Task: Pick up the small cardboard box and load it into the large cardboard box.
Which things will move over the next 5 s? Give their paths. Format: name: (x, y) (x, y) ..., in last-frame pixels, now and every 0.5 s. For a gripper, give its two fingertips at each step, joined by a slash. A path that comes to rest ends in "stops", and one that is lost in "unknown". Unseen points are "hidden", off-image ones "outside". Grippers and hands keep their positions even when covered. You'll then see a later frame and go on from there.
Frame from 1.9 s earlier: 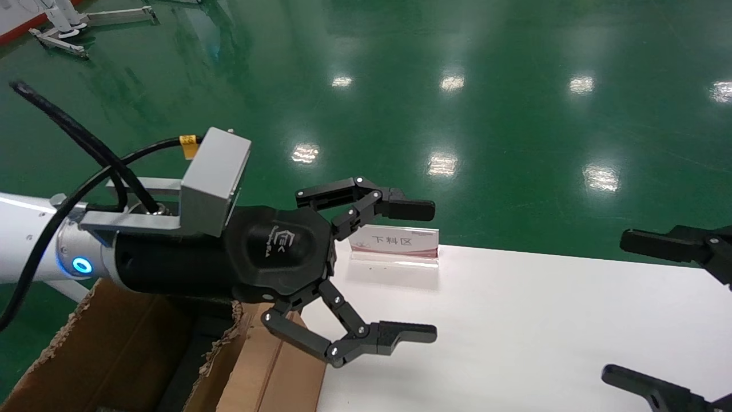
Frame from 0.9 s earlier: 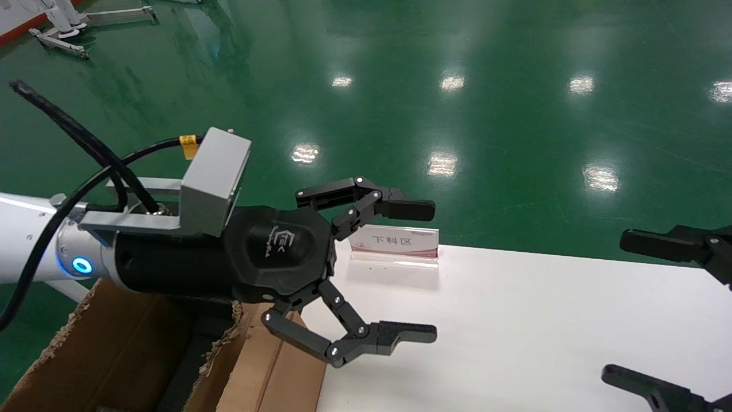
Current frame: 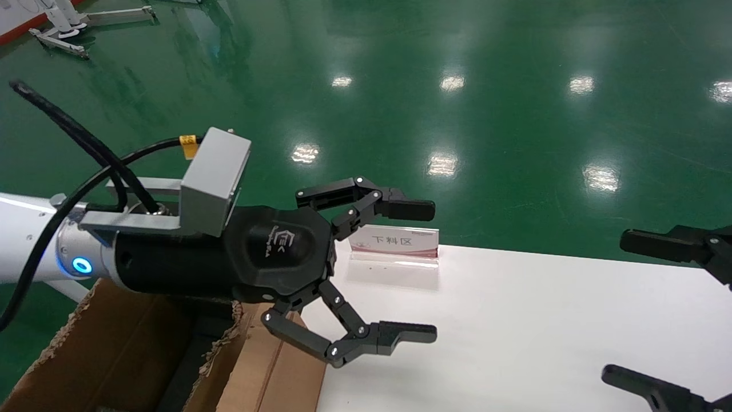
robot's left gripper: (429, 337)/(431, 232) (418, 332)/(420, 236) (386, 331)/(388, 254) (352, 331)/(353, 267) (330, 333)/(323, 279) (310, 351)/(294, 301) (282, 361)/(257, 314) (279, 375)/(249, 332) (282, 390)/(251, 349) (282, 397)/(251, 357) (282, 398)/(251, 358)

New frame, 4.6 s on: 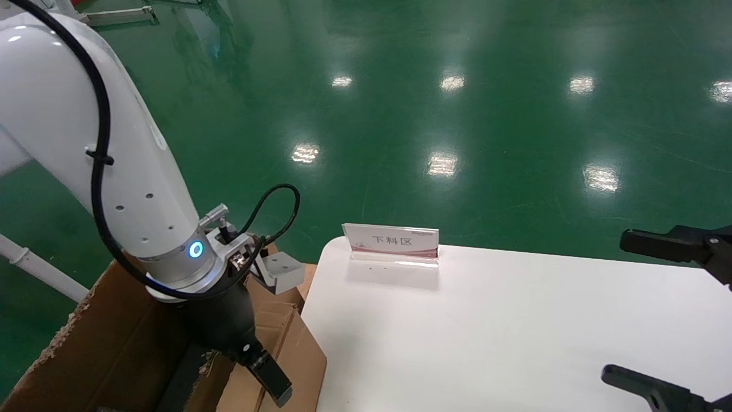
small cardboard box: (271, 375) (271, 375) (271, 375) (269, 381) (272, 346) (258, 242) (228, 111) (159, 178) (91, 254) (58, 306) (80, 325)
robot's left gripper: (282, 397)/(251, 357) (282, 398)/(251, 358) (281, 397)/(253, 360) (279, 393)/(258, 366) (278, 342)/(269, 331) (269, 181)/(263, 175) (209, 132)/(202, 125) (155, 190)/(149, 184) (66, 260)/(58, 255) (40, 290)/(32, 285) (77, 315)/(71, 311)
robot's right gripper: (610, 375)/(623, 238) (607, 371)/(620, 239) (596, 350)/(607, 249) (585, 317)/(591, 271) (584, 298)/(586, 287) (584, 296)/(585, 289) (584, 301)/(586, 284) (588, 328)/(596, 263) (602, 363)/(615, 243) (609, 374)/(622, 238) (610, 375)/(623, 237)

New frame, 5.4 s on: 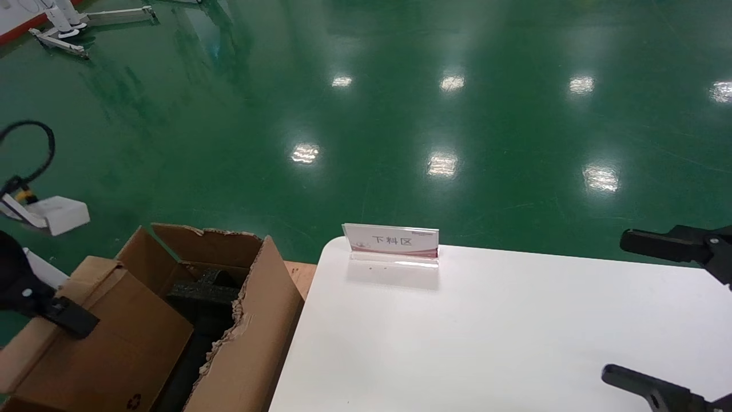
small cardboard box: (97, 348) (101, 340) (104, 333) (107, 330) (109, 335) (111, 340) (112, 350) (113, 358) (114, 362) (146, 374) (156, 376)
robot's left gripper: (98, 331)/(93, 328) (106, 325)/(100, 322) (109, 313)/(104, 310) (111, 313)/(105, 310) (110, 317)/(104, 314) (114, 320)/(109, 317) (114, 332)/(110, 330) (115, 341)/(111, 339) (117, 344)/(111, 341) (121, 347)/(104, 338) (133, 342)/(102, 325)

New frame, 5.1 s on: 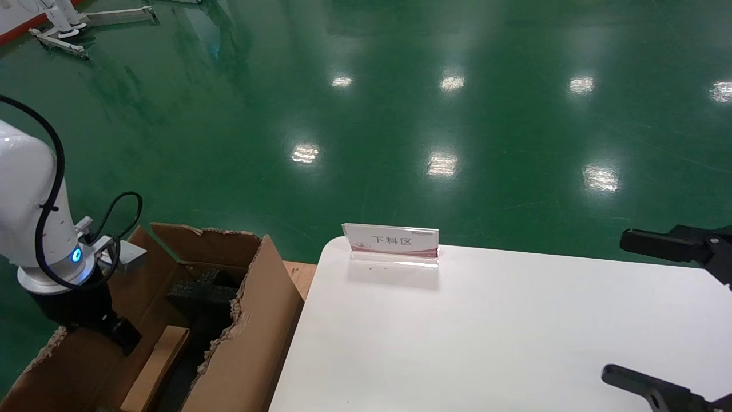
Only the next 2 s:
robot's left gripper: (138, 336)/(105, 317) (174, 279)/(142, 254) (209, 246)/(185, 214) (222, 239)/(200, 202) (246, 239)/(228, 199)

